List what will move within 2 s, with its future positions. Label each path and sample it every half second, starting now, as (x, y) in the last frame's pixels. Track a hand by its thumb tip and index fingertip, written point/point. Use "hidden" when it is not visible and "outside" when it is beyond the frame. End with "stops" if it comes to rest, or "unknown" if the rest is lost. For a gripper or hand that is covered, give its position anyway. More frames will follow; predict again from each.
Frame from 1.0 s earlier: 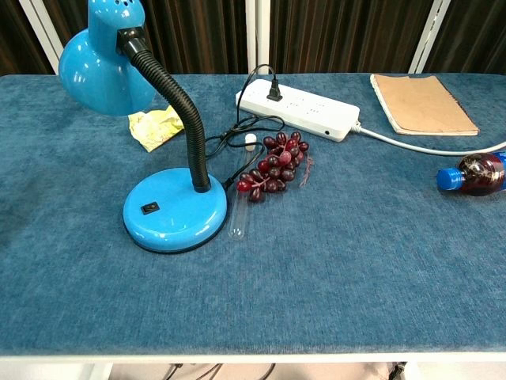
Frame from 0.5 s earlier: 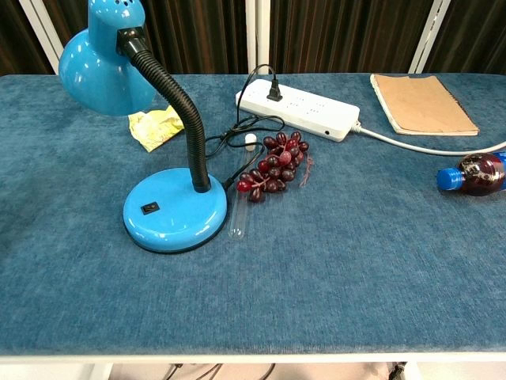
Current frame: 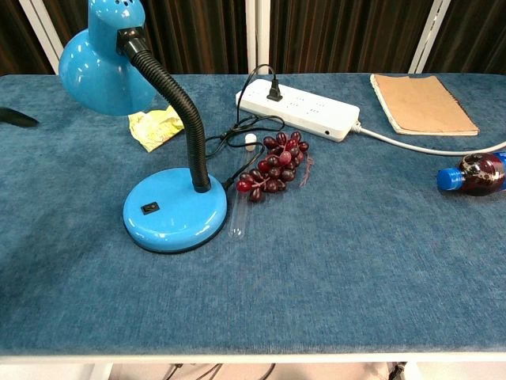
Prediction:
five-fingered robot hand: (0, 186)/(38, 123) (74, 241)/(132, 177) (84, 256)/(142, 195) (88, 262)/(146, 205) (87, 256)/(138, 206)

